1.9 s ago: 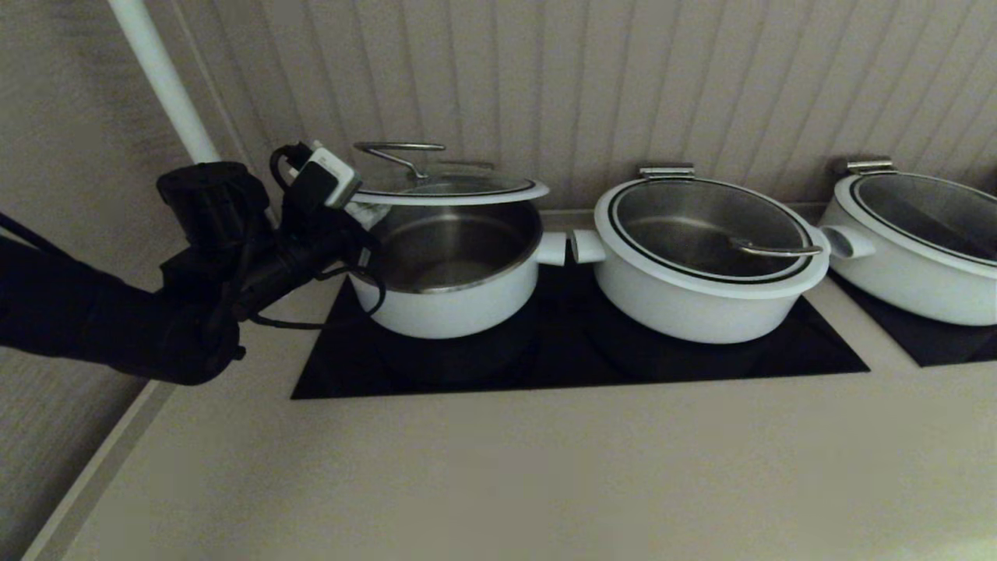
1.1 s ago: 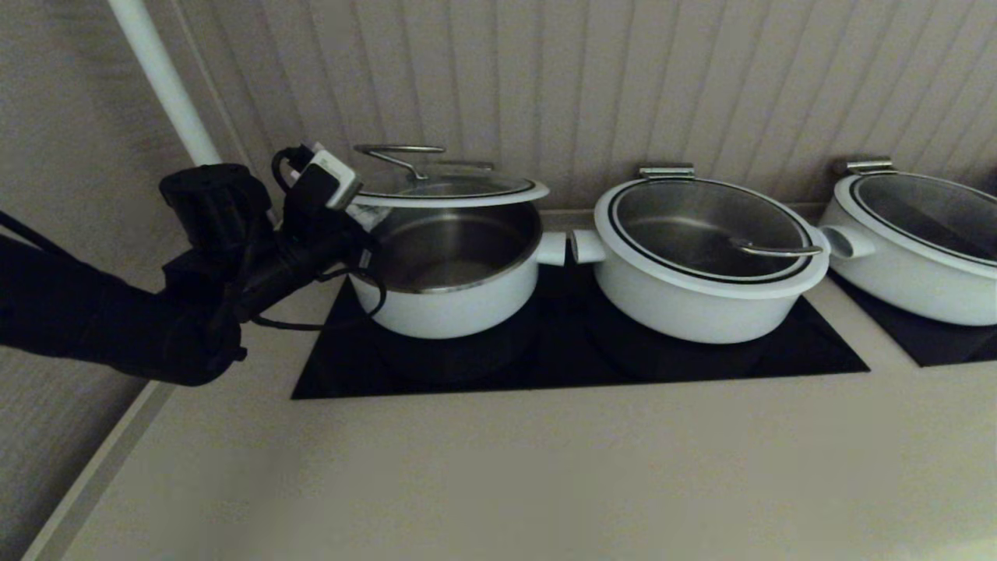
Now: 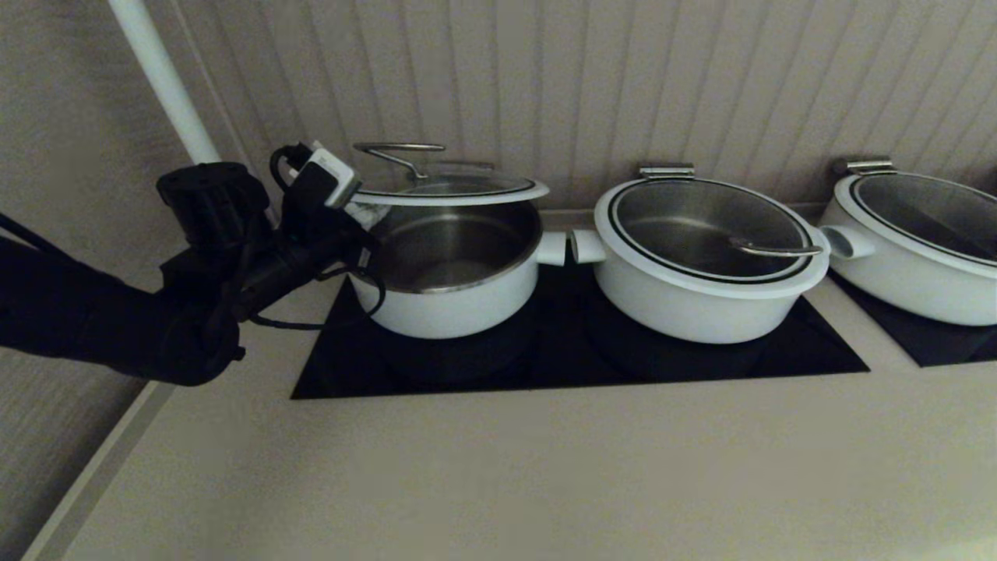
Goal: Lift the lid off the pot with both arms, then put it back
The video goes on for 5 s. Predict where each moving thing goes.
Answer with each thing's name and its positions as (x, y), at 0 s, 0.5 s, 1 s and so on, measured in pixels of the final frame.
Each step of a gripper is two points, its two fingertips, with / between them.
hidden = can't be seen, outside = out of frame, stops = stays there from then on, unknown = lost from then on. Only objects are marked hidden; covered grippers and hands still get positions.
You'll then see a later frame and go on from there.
glass pot lid with white rim and metal handle: (444, 189) (444, 189) (444, 189) (444, 189) (443, 180) (443, 169) (442, 157) (441, 138) (439, 125) (439, 122) (439, 107)
robot's left gripper: (386, 197)/(388, 199) (385, 197)/(387, 198) (386, 198)/(388, 199) (386, 198)/(388, 199) (385, 196)/(387, 198) (378, 167)/(380, 169) (373, 150)/(376, 151) (370, 120)/(372, 121) (368, 92)/(371, 93) (373, 92)/(376, 93) (373, 61)/(375, 63)

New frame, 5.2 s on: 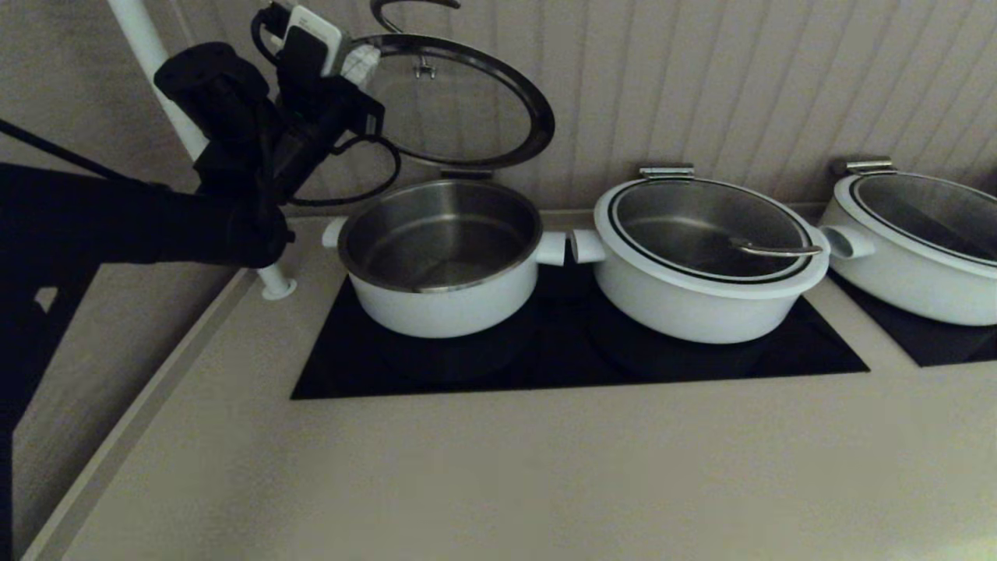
robot's left gripper: (371, 46)/(373, 48) (370, 42)/(372, 44) (359, 45)/(362, 46) (353, 62)/(356, 63) (336, 52)/(338, 54) (323, 10)/(326, 11) outside (337, 13)/(340, 14) (350, 23)/(353, 24) (351, 26)/(354, 27) (351, 40)/(354, 41)

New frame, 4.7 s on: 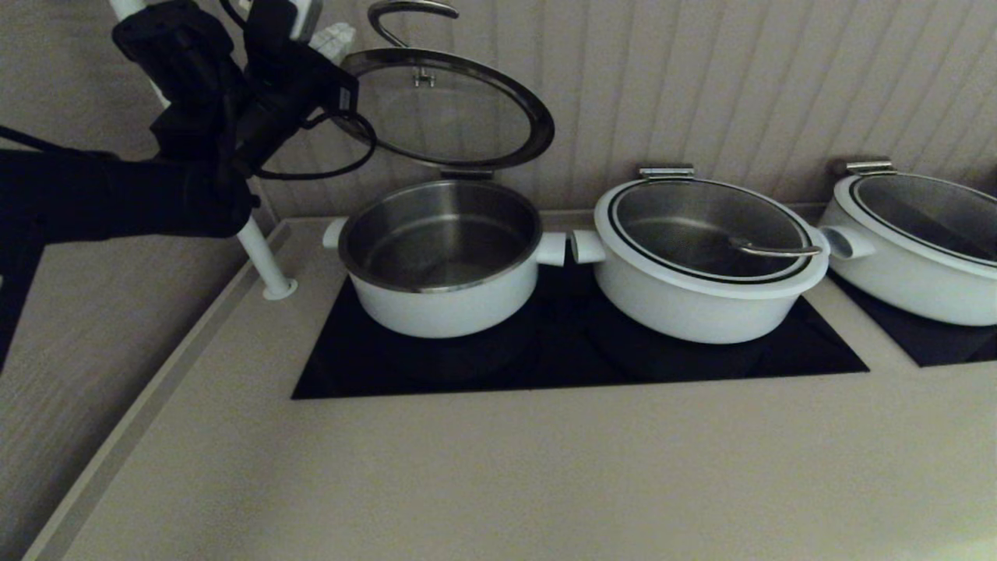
glass pot lid with white rim and metal handle: (439, 108) (439, 116) (439, 124) (439, 128) (439, 131) (440, 140) (441, 151) (442, 161) (442, 169) (442, 177) (442, 182)
robot's left gripper: (352, 32)/(354, 33) (348, 41)/(351, 42) (346, 58)/(348, 59) (344, 56)/(347, 58) (346, 75)/(349, 77) (346, 96)/(349, 98) (347, 114)/(350, 116) (347, 132)/(350, 133) (348, 147)/(350, 148) (345, 166)/(348, 167) (345, 182)/(348, 183)

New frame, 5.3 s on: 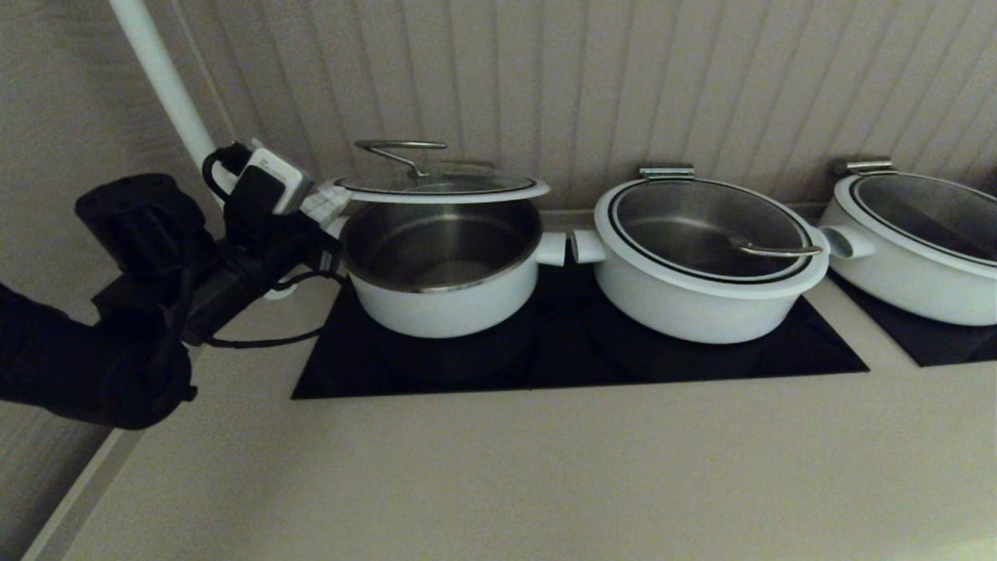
glass pot lid with white rim and metal handle: (442, 185) (442, 191) (442, 195) (441, 207) (441, 215) (441, 225) (441, 231) stops
robot's left gripper: (346, 190)/(348, 192) (347, 180)/(349, 182) (354, 194)/(356, 195) (360, 212)/(362, 214) (361, 231)/(363, 232) (365, 260)/(367, 261) (368, 270)/(370, 271) (370, 285)/(372, 287) (369, 297)/(371, 298) (358, 299)/(360, 300) (336, 310)/(338, 312)

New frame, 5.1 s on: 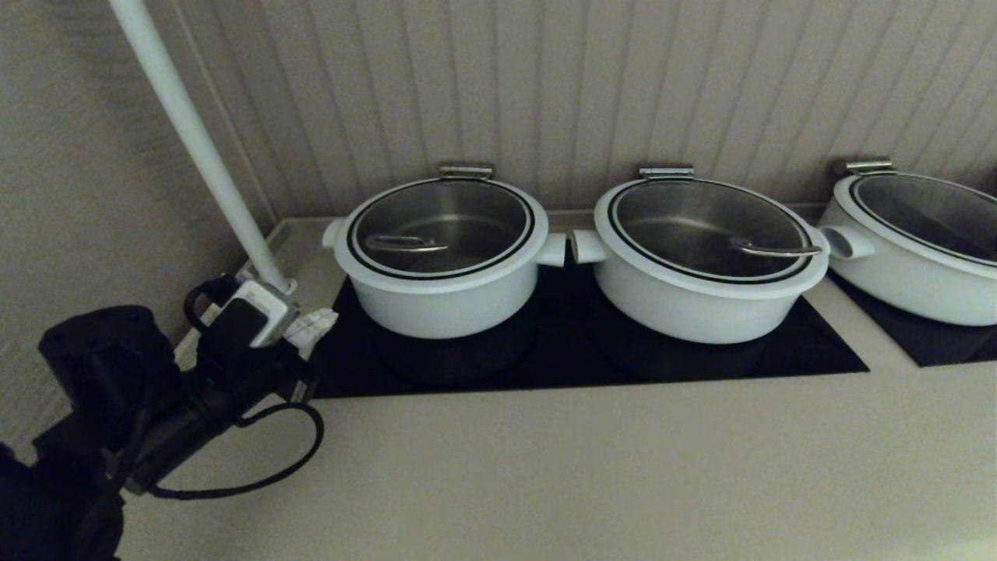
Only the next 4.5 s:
robot's left gripper: (332, 312)/(334, 313) (285, 326)/(288, 328) (227, 347)/(230, 349) (197, 381)/(201, 383) (116, 528)/(120, 529) outside outside stops

